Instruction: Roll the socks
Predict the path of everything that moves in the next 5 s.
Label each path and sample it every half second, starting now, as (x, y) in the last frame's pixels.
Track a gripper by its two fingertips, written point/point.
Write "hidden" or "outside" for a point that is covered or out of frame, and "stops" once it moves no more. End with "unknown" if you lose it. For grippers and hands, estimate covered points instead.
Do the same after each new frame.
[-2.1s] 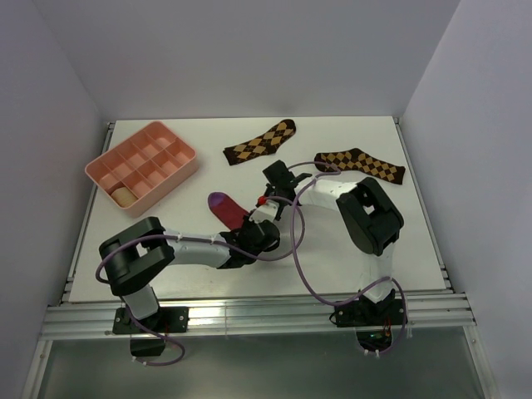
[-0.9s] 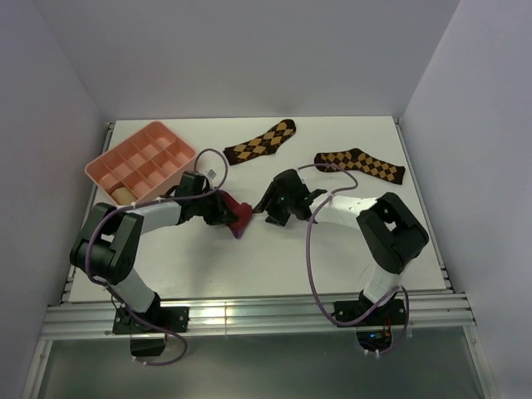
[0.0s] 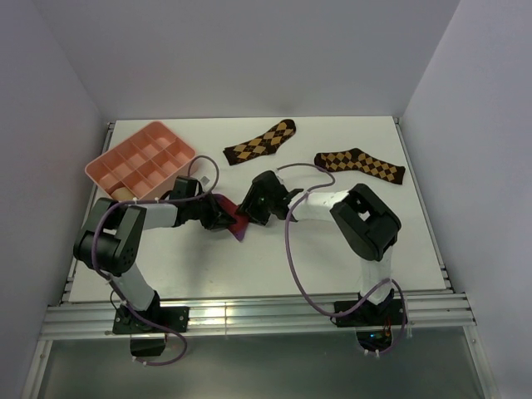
robot's left gripper: (235, 223)/(235, 223) (234, 227)/(238, 223) (233, 222)/(247, 223) (244, 228)/(257, 234) (245, 230)/(248, 231) (249, 233)/(249, 233) (247, 229)/(247, 229) (248, 227)/(248, 227) (246, 224)/(246, 224) (240, 223)/(243, 220) (228, 209)/(239, 209)
robot's right gripper: (236, 213)/(247, 219) (245, 216)/(245, 216) (250, 219)/(252, 220) (249, 219)/(252, 220) (249, 218)/(251, 220) (250, 219)/(253, 220) (253, 204)/(264, 210) (247, 208)/(259, 214) (245, 212)/(256, 219) (248, 213)/(249, 214) (251, 216)/(254, 218)

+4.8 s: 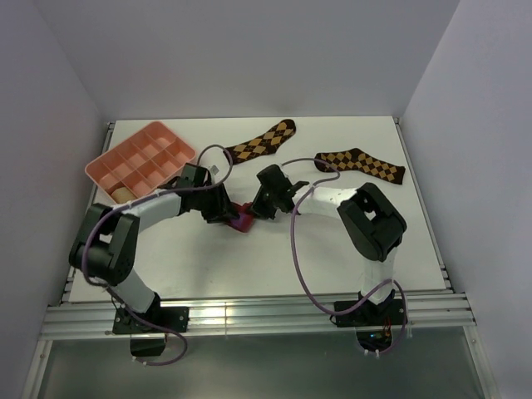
robot's left gripper: (229, 220)/(238, 216) (244, 216)/(256, 220) (246, 225)/(258, 230) (240, 223)/(253, 228) (244, 225)/(245, 225) (239, 222)/(247, 225) (234, 219)/(246, 223) (236, 215)/(248, 221) (240, 213)/(252, 219) (238, 223)/(251, 227) (245, 224)/(248, 225)

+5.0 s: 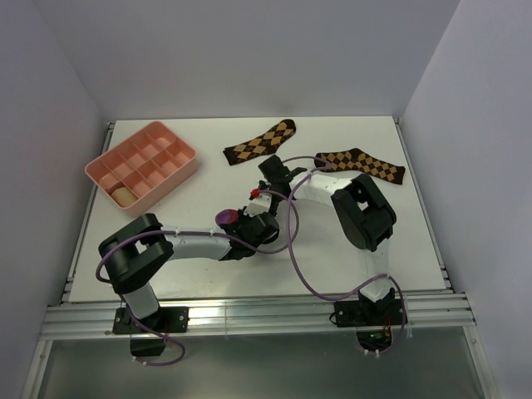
robot's left gripper: (246, 224)/(248, 225) (242, 226)/(243, 226) (238, 225)/(238, 225) (237, 224)/(237, 223) (231, 224)/(232, 224) (232, 225)/(232, 224) (227, 227)/(232, 222) (218, 218)/(234, 216) (232, 225)/(250, 231) (231, 224)/(247, 229) (233, 226)/(240, 227)
robot's right gripper: (248, 218)/(251, 220) (247, 208)/(258, 214) (245, 213)/(256, 219) (239, 211)/(249, 217) (238, 211)/(250, 219) (235, 212)/(245, 219) (240, 214)/(241, 215) (243, 216)/(245, 217) stops

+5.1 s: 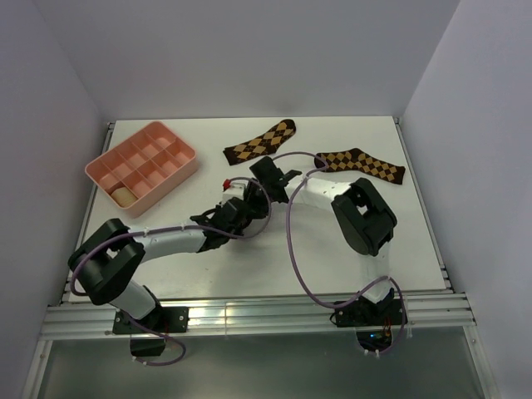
robot's left gripper: (233, 225)/(239, 226) (233, 224)/(238, 223) (236, 224)/(241, 222) (235, 223)/(242, 221) (228, 223)/(242, 221) (236, 223)/(240, 223) (236, 222)/(241, 221) (224, 221)/(238, 221) (233, 227)/(247, 232) stops

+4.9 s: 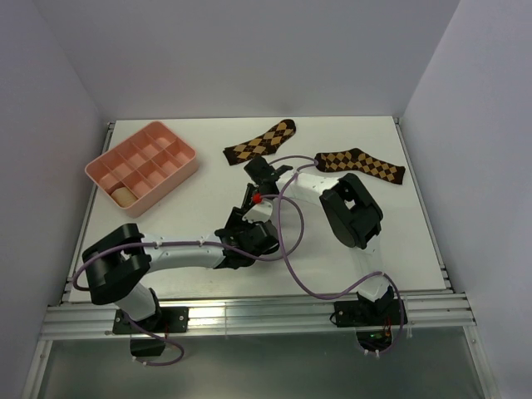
robot's left gripper: (232, 224)/(251, 230) (230, 229)/(245, 234) (233, 230)/(240, 231) (221, 223)/(228, 223) (187, 183)/(194, 181) (126, 177)/(132, 173) (129, 183)/(134, 179) (133, 181)/(139, 177) (134, 185)/(140, 181) (137, 189)/(142, 184) (138, 192)/(143, 188)
robot's right gripper: (239, 222)/(244, 224) (239, 222)/(244, 224) (239, 219)/(244, 221) (267, 185)/(281, 194) (307, 190)/(320, 198) (306, 195)/(319, 203) (305, 199)/(317, 207) stops

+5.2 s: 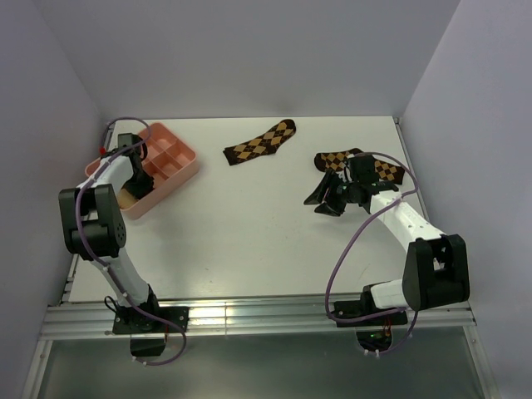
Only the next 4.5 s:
robot's left gripper: (142, 197)/(147, 193) (140, 198)/(148, 191) (136, 195)/(147, 186) (134, 182)/(139, 178) (144, 197)/(146, 195) (127, 168)/(137, 159) (89, 144)/(113, 127) (40, 140)/(79, 117) outside/(39, 121) outside/(22, 135)
robot's right gripper: (306, 202)/(315, 209) (305, 201)/(315, 209) (305, 202)/(314, 209) (305, 202)/(314, 208) (305, 202)/(314, 209) (309, 197)/(319, 204) (332, 164)/(345, 171) (392, 127)/(416, 138) (450, 132)/(478, 148) (456, 133)/(484, 149)

